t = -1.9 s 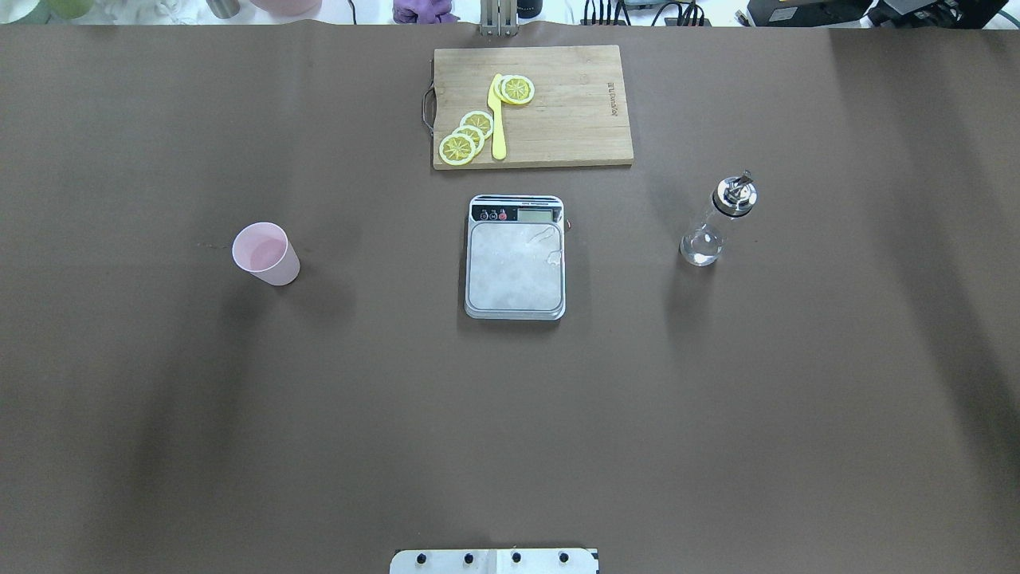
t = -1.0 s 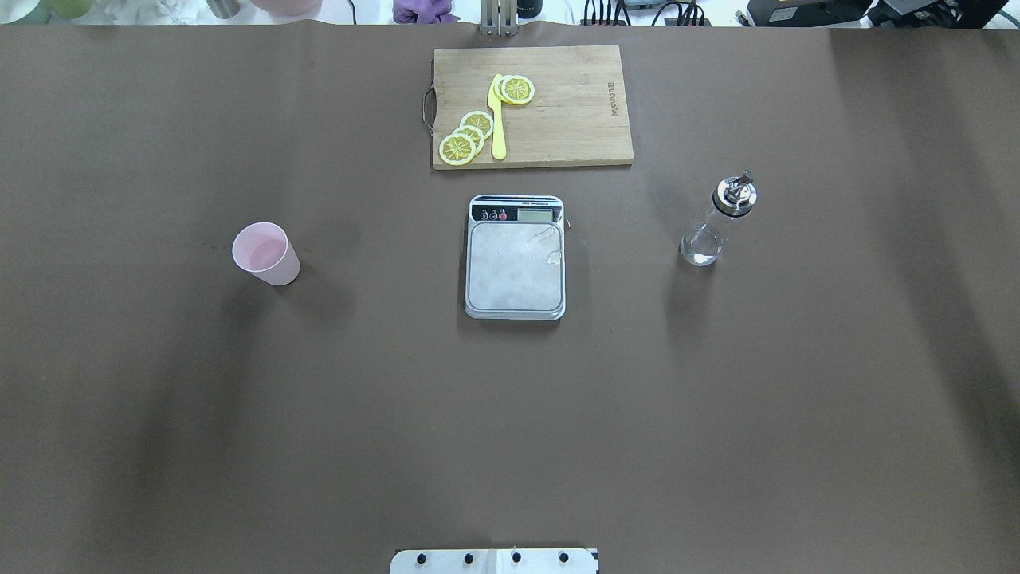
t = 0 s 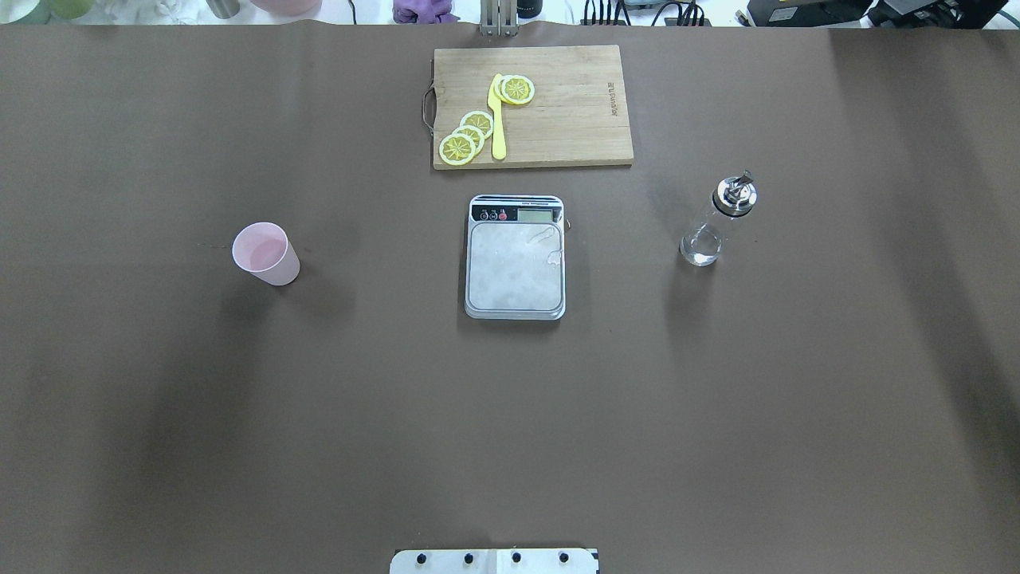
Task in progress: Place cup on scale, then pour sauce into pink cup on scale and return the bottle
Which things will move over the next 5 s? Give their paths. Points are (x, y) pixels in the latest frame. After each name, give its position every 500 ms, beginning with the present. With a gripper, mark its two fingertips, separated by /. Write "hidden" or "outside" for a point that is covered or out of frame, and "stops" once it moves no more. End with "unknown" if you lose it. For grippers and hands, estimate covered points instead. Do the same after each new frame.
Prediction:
robot's left gripper: outside outside outside outside outside outside (38, 201)/(109, 189) (162, 231)/(222, 217) (203, 245)/(260, 233) (227, 253)/(261, 246) (245, 251)/(247, 251)

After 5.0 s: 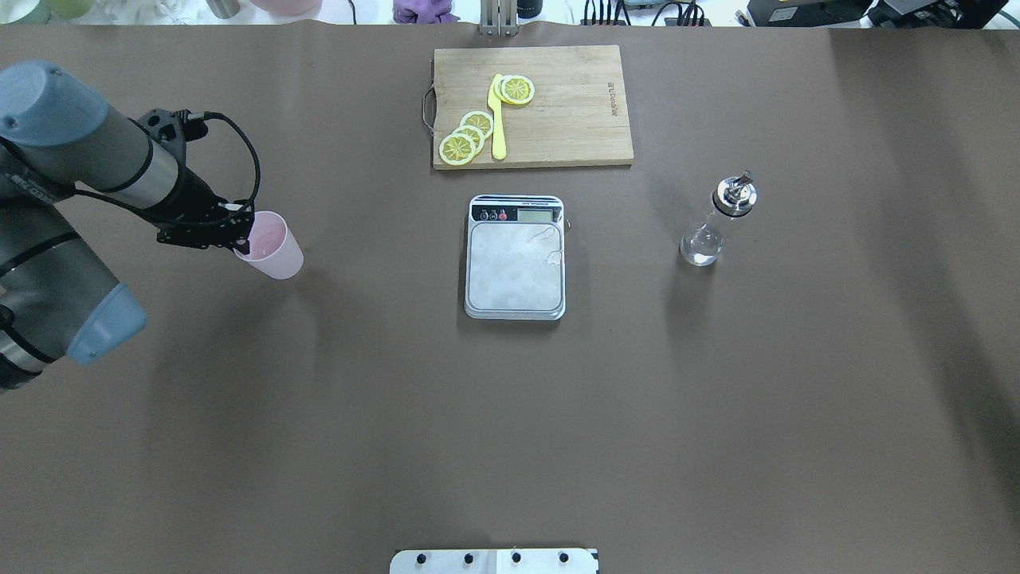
pink plastic cup: (269, 244) (325, 191) (409, 200) (496, 214) (517, 231) (514, 238) stops
robot's left gripper: (244, 248)/(246, 247) (291, 197)/(293, 196) (405, 206)/(407, 205) (491, 224)/(492, 223) (491, 239)/(493, 238) (489, 246)/(490, 245) (471, 252)/(509, 231) (398, 252)/(461, 221) (363, 247)/(430, 219) (339, 238)/(406, 210) (310, 234)/(378, 210)
robot's right gripper: outside outside outside outside outside outside outside outside (983, 185)/outside (894, 162)/(958, 132) (816, 203)/(885, 182)

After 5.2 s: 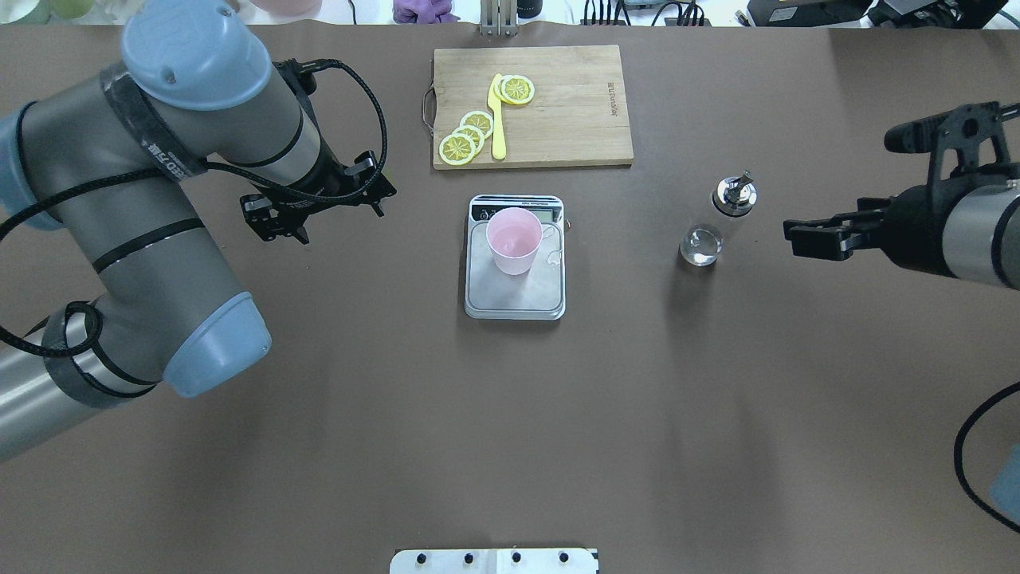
clear glass bottle with metal spout: (717, 222) (717, 222) (717, 222) (717, 222) (717, 222) (717, 222) (717, 222) (719, 220) (723, 209) (719, 188) (693, 179)
robot's left gripper: (307, 234)/(375, 210) (302, 232)/(370, 208) (301, 231)/(369, 207) (301, 231)/(368, 207) (300, 230)/(368, 207) (300, 230)/(368, 206) (299, 228)/(367, 205) (299, 228)/(367, 205) (300, 228)/(367, 205) (298, 226)/(366, 203) (271, 192)/(341, 175)
robot's right gripper: (788, 228)/(857, 207) (731, 274)/(798, 252) (709, 278)/(772, 258) (711, 272)/(765, 255) (693, 257)/(750, 237) (697, 240)/(755, 222) (692, 228)/(749, 211) (690, 228)/(745, 212) (697, 225)/(737, 213) (710, 183)/(751, 166) (716, 145)/(757, 118)

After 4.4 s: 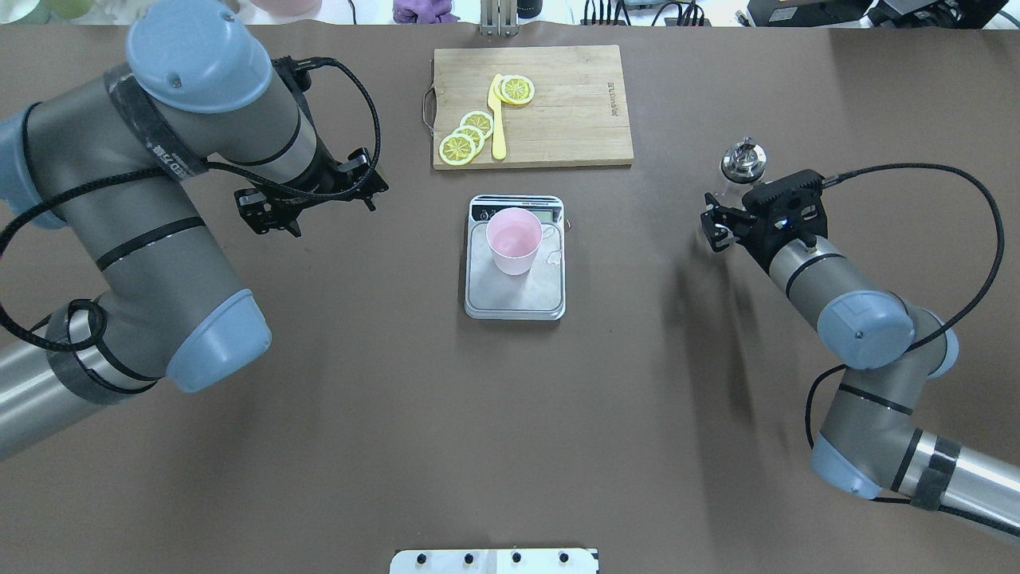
clear glass bottle with metal spout: (727, 190) (700, 182) (673, 173) (653, 170) (652, 180) (645, 178) (626, 175) stops
robot's left gripper: (299, 227)/(367, 204) (286, 207)/(355, 188) (203, 174)/(274, 168) (120, 166)/(191, 167) (100, 167)/(172, 170) stops
robot's right gripper: (707, 199)/(748, 183) (714, 152)/(756, 128) (689, 153)/(728, 123) (644, 191)/(678, 161) (644, 195)/(666, 163) (647, 182)/(658, 149) (632, 181)/(638, 150) (630, 177)/(632, 147) (628, 178)/(627, 150) (630, 175)/(626, 148) (629, 178)/(634, 151)

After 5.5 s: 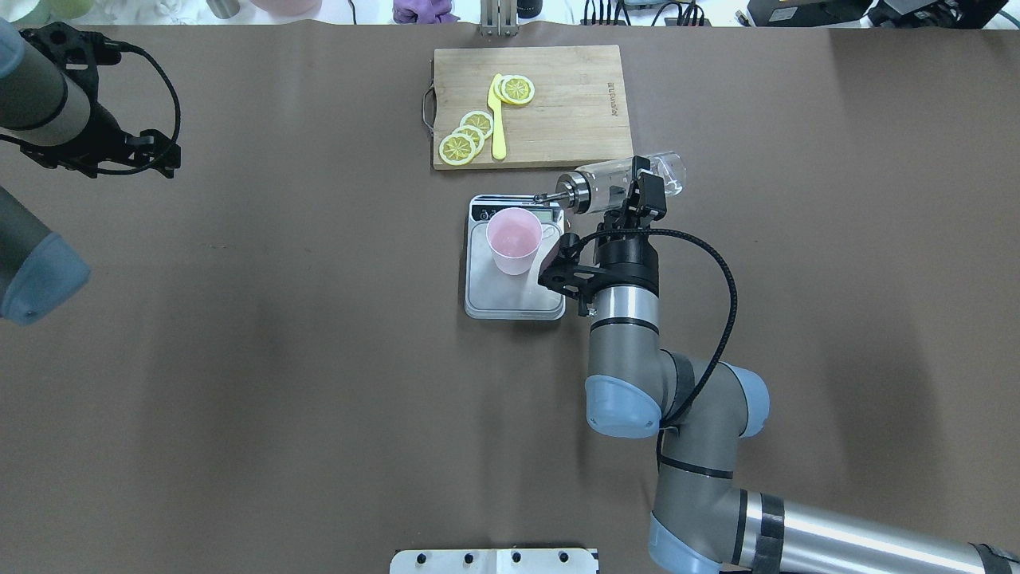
clear glass bottle with metal spout: (618, 183) (643, 177) (688, 161) (730, 161) (766, 163) (768, 172) (769, 175) stops
robot's left gripper: (95, 169)/(166, 170) (94, 165)/(166, 166) (95, 163)/(167, 164) (96, 161)/(169, 162) (97, 159)/(169, 160) (97, 157)/(170, 158) (96, 157)/(169, 158) (96, 156)/(168, 157) (96, 158)/(168, 158) (91, 155)/(164, 156) (23, 115)/(100, 112)
robot's right gripper: (618, 187)/(639, 159) (632, 179)/(666, 154) (673, 162)/(715, 144) (717, 166)/(760, 155) (737, 165)/(778, 160) (744, 180)/(784, 175) (739, 181)/(786, 176) (740, 189)/(796, 184) (765, 233)/(821, 228) (851, 199)/(912, 193) (973, 180)/outside

